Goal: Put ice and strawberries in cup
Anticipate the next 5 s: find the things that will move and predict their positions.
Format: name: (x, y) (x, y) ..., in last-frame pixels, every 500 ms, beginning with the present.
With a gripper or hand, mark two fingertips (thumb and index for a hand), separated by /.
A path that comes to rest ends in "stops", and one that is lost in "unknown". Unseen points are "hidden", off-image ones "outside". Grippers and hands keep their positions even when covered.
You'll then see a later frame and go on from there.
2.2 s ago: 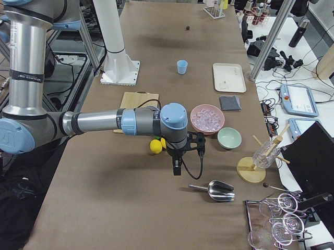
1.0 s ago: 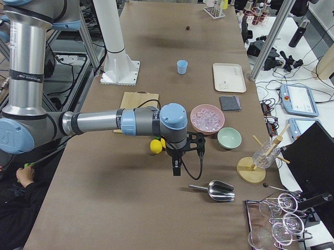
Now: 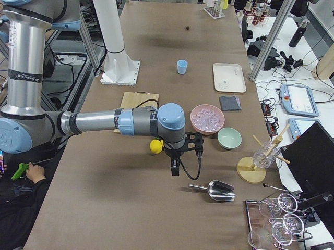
robot's right gripper: (176, 154)/(177, 173) (177, 153)/(177, 172) (177, 152)/(177, 171) (180, 147)/(181, 166) (194, 128)/(195, 143) (203, 100)/(203, 111) (203, 102)/(204, 113) (205, 103)/(206, 113) (206, 107)/(208, 117) (203, 110)/(206, 120) (203, 112)/(205, 120)

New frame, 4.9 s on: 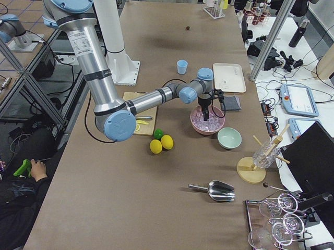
clear ice cube: (207, 120) (208, 119) (209, 117) (209, 103) (202, 80) (188, 67) hidden hidden hidden hidden hidden
robot's right gripper: (203, 112)/(205, 120) (203, 114)/(205, 120) (205, 116)/(206, 119) (210, 104)/(211, 107) (202, 69)/(202, 73) (187, 60)/(187, 63) (182, 60)/(181, 62) (181, 56)/(180, 63) (185, 45)/(183, 55) (201, 67)/(202, 79) (210, 94)/(213, 107)

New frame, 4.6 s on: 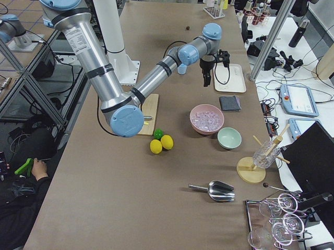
clear ice cube: (195, 119) (195, 119) (195, 119) (195, 119) (195, 119) (195, 120) (193, 120) (192, 121) (193, 119) (193, 110) (189, 90)
robot's right gripper: (203, 74)/(205, 86) (211, 97)/(214, 109) (208, 109)/(208, 121) (201, 109)/(198, 120) (198, 110)/(195, 119) (197, 114)/(195, 120) (196, 114)/(193, 121) (194, 114)/(192, 121) (193, 116)/(192, 119) (196, 109)/(195, 113) (197, 76)/(196, 80)

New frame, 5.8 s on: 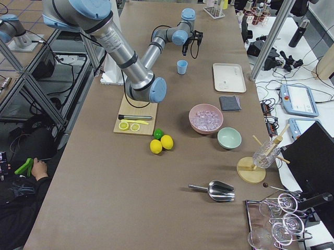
clear ice cube: (184, 55) (182, 59) (181, 62) (181, 64) hidden hidden hidden hidden hidden hidden hidden
robot's right gripper: (185, 52)/(185, 55) (186, 57)/(185, 60) (182, 60)/(181, 63) (185, 50)/(183, 59) (195, 58)/(193, 69) (208, 87)/(212, 99) (210, 105)/(211, 116) (206, 108)/(209, 118) (205, 110)/(213, 120) (201, 111)/(210, 121) (201, 115)/(210, 125)

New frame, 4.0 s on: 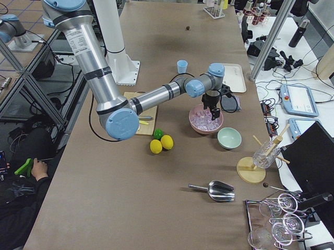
clear ice cube: (202, 122) (202, 122) (202, 122) (202, 122) (202, 122) (203, 122) (203, 121) (203, 120) (203, 114) (199, 88) (191, 69)
human hand: (35, 158)/(41, 161) (35, 158)/(41, 161) (35, 158)/(41, 161) (35, 158)/(41, 161) (35, 158)/(41, 161) (35, 158)/(41, 161) (31, 159)/(40, 160) (28, 159)/(40, 159) (25, 160)/(39, 158) (24, 161)/(39, 158) (23, 162)/(39, 157)
robot's right gripper: (205, 110)/(213, 120) (201, 112)/(210, 122) (201, 115)/(210, 125) (201, 117)/(207, 124) (200, 118)/(206, 124) (200, 119)/(206, 125) (198, 120)/(204, 126) (200, 122)/(202, 124) (203, 115)/(206, 118) (203, 88)/(204, 91) (188, 60)/(188, 62)

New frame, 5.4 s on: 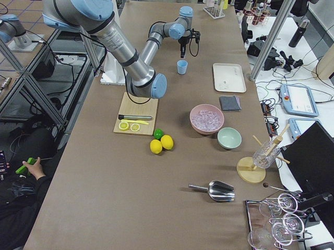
small red strawberry: hidden hidden hidden hidden hidden hidden hidden hidden (189, 27) (194, 21) (199, 15)
robot's left gripper: outside outside outside outside (200, 1)/(197, 5) (195, 11)/(191, 16) (192, 19)/(188, 24) (191, 23)/(187, 27) (189, 25)/(186, 29) (189, 27)/(188, 28) (198, 16)/(197, 17)
robot's right gripper: (182, 56)/(182, 58) (184, 59)/(184, 61) (182, 59)/(182, 62) (187, 49)/(186, 58) (190, 57)/(190, 68) (191, 72)/(192, 83) (191, 76)/(192, 87) stops

